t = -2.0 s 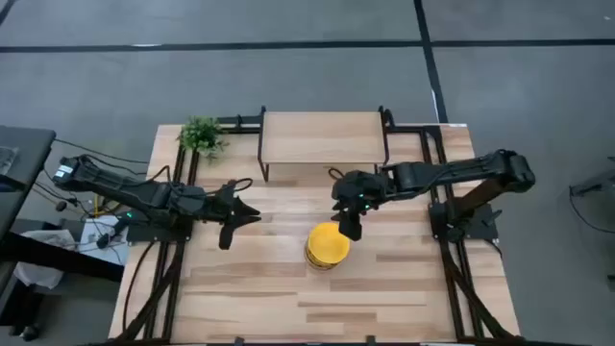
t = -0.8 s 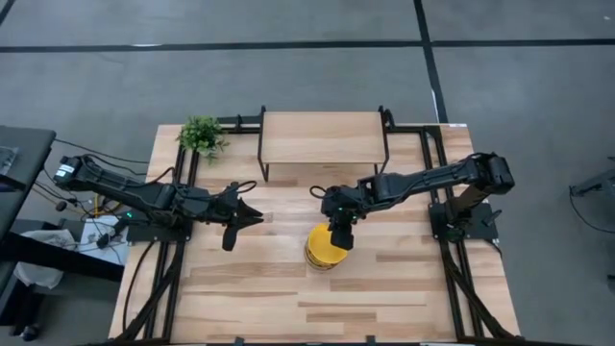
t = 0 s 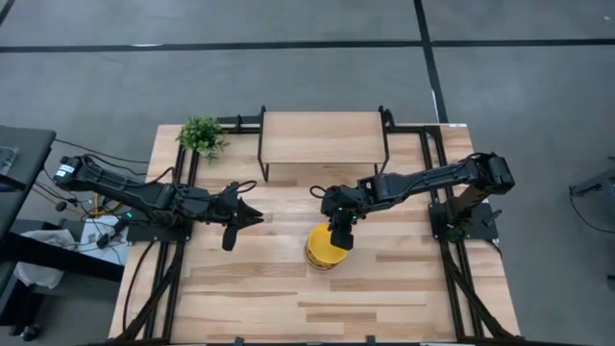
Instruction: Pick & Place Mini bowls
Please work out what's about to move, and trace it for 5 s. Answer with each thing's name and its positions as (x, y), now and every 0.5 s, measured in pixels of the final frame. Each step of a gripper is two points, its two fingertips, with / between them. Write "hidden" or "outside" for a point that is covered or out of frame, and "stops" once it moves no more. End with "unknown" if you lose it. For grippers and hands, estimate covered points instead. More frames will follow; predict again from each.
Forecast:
yellow mini bowl: (329, 243) (329, 244) (328, 243) (328, 240) (329, 215) (341, 185) (352, 154) (364, 123) (362, 131) (358, 133) (357, 134)
robot's right gripper: (329, 229)/(330, 224) (329, 227)/(329, 226) (332, 224)/(332, 224) (329, 220)/(329, 220) (332, 193)/(332, 193) (342, 154)/(342, 154) (358, 124)/(358, 124) (377, 117)/(377, 117) (373, 123)/(373, 123) stops

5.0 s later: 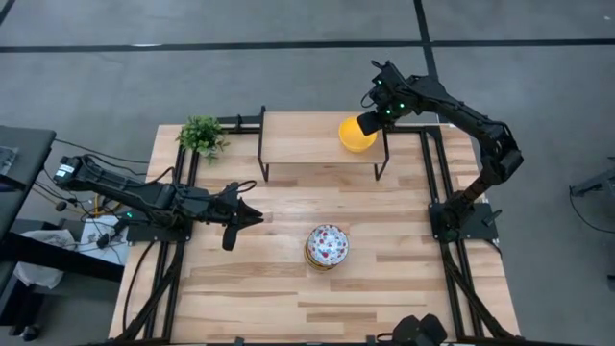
robot's left gripper: (264, 216)/(264, 220) (264, 216)/(264, 220) (264, 216)/(264, 220) (264, 216)/(264, 220) (264, 216)/(264, 220) (264, 219)/(264, 223) (265, 218)/(265, 222) (266, 220)/(265, 224) (266, 220)/(265, 224) (271, 220)/(270, 225) (295, 210)/(294, 215)
robot's right gripper: (369, 126)/(373, 124) (370, 118)/(374, 116) (371, 108)/(375, 105) (363, 123)/(365, 119) (350, 147)/(352, 142) (345, 174)/(345, 167) (344, 196)/(343, 189) (330, 227)/(329, 220) (324, 236)/(323, 230) (335, 234)/(334, 229) (357, 226)/(357, 222)

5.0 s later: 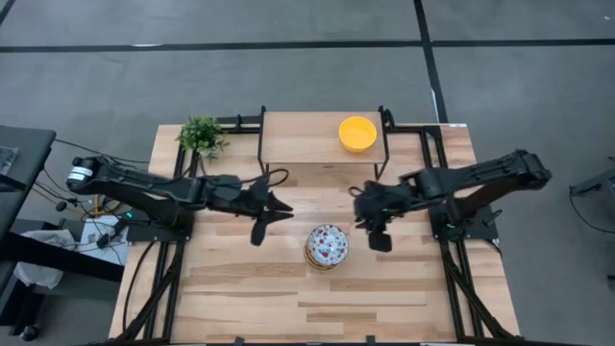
robot's left gripper: (295, 210)/(294, 215) (318, 204)/(318, 208) (301, 217)/(301, 221) (282, 223)/(282, 227) (285, 221)/(285, 225) stops
robot's right gripper: (357, 226)/(357, 222) (372, 199)/(374, 195) (351, 210)/(352, 206) (336, 225)/(337, 222) (336, 232)/(337, 228) (339, 230)/(340, 226) (337, 231)/(338, 227) (335, 232)/(336, 229) (335, 233)/(336, 230) stops

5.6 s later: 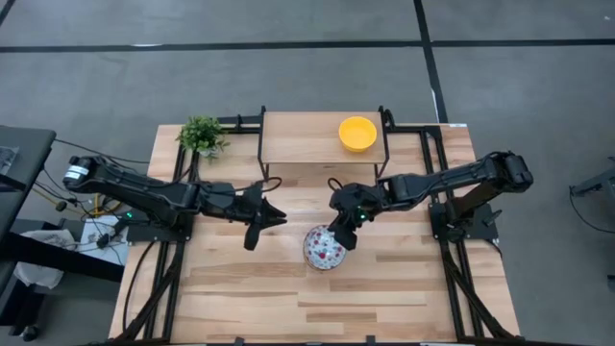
white floral mini bowl: (326, 248) (324, 242) (318, 239) (308, 231) (297, 223) (288, 224) stops
robot's left gripper: (287, 218)/(287, 222) (290, 226)/(289, 231) (295, 227)/(293, 232) (284, 212)/(282, 225) (274, 216)/(271, 225) (265, 216)/(267, 223) (269, 212)/(272, 219) stops
robot's right gripper: (329, 229)/(329, 229) (329, 225)/(329, 225) (324, 222)/(324, 222) (317, 213)/(317, 213) (305, 201)/(305, 201) (294, 209)/(294, 209) stops

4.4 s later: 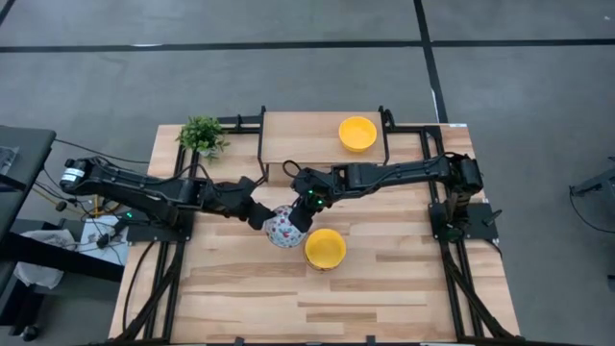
white floral mini bowl: (285, 227) (285, 227) (285, 227) (285, 227) (284, 227) (283, 228) (283, 229) (282, 226) (277, 222) (274, 221) (276, 195)
robot's left gripper: (271, 212)/(276, 215) (272, 213)/(274, 215) (273, 213)/(273, 214) (273, 214)/(273, 214) (273, 214)/(273, 214) (273, 214)/(273, 214) (273, 216)/(273, 216) (272, 210)/(272, 210) (267, 207)/(268, 207) (265, 207)/(265, 207) (266, 180)/(266, 180)
robot's right gripper: (295, 211)/(295, 211) (296, 211)/(296, 211) (295, 210)/(295, 210) (294, 211)/(295, 210) (292, 211)/(294, 209) (290, 210)/(294, 204) (293, 200)/(297, 193) (320, 188)/(323, 182) (342, 243)/(343, 236) (348, 265)/(350, 258) (347, 244)/(351, 239)

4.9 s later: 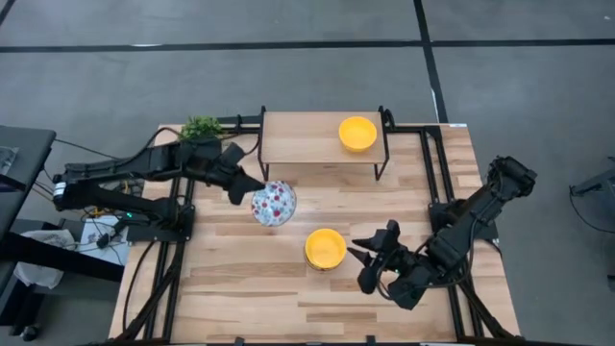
white floral mini bowl: (274, 204) (282, 161) (287, 132) (284, 125) stops
robot's left gripper: (264, 186)/(264, 186) (276, 140)/(276, 140) (273, 123)/(273, 123) (269, 114)/(270, 114) (268, 113)/(268, 113) (269, 117)/(269, 117) (269, 118)/(269, 118) (268, 120)/(271, 120) (266, 120)/(272, 121) (264, 120)/(270, 121) (257, 112)/(262, 114)
robot's right gripper: (348, 248)/(352, 242) (342, 230)/(346, 224) (339, 201)/(344, 195) (340, 197)/(344, 192) (340, 204)/(344, 198) stops

